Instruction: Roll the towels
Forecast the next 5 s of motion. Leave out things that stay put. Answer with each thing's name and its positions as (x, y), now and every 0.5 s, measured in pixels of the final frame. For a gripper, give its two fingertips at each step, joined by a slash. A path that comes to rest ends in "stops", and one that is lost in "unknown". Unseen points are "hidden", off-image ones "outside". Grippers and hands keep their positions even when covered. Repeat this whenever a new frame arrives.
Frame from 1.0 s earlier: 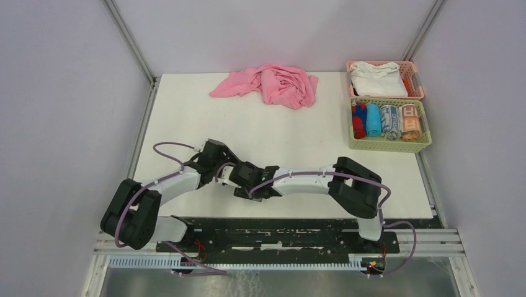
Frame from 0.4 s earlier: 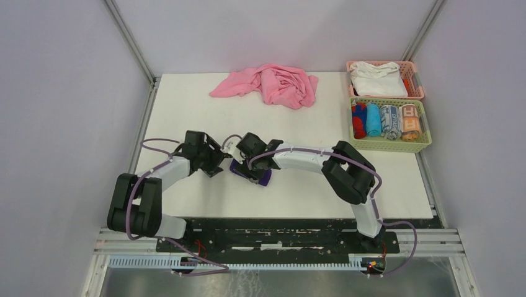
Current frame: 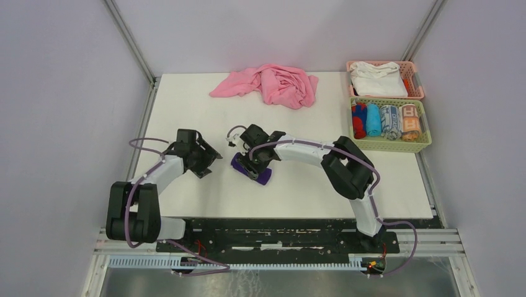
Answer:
purple rolled towel: (251, 169) (280, 154) (336, 136) (400, 117) (386, 118) (375, 120) (371, 121) (371, 122) (368, 121) stops
robot's left gripper: (211, 170)/(221, 157) (199, 134)/(214, 125) (203, 143)/(218, 136) (205, 144)/(220, 137) (203, 145)/(219, 139) (202, 145)/(218, 139) (202, 145)/(218, 139) (202, 145)/(218, 139) (202, 145)/(218, 139) (202, 145)/(218, 139) (199, 142)/(216, 136)
robot's right gripper: (252, 177)/(258, 170) (271, 162)/(278, 158) (334, 126)/(342, 125) (405, 106)/(415, 105) (394, 112)/(402, 110) (371, 121)/(379, 119) (364, 122)/(372, 122) (362, 123)/(370, 124) (358, 122)/(371, 124) (358, 118)/(374, 121) (361, 114)/(383, 119)

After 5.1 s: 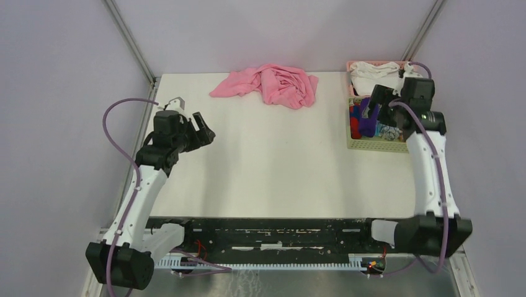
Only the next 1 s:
robot's left gripper: (195, 140)/(213, 134) (164, 142)/(187, 134) (170, 150)/(193, 143)
robot's right gripper: (364, 112)/(388, 118) (357, 129)/(384, 131) (352, 145)/(378, 146)

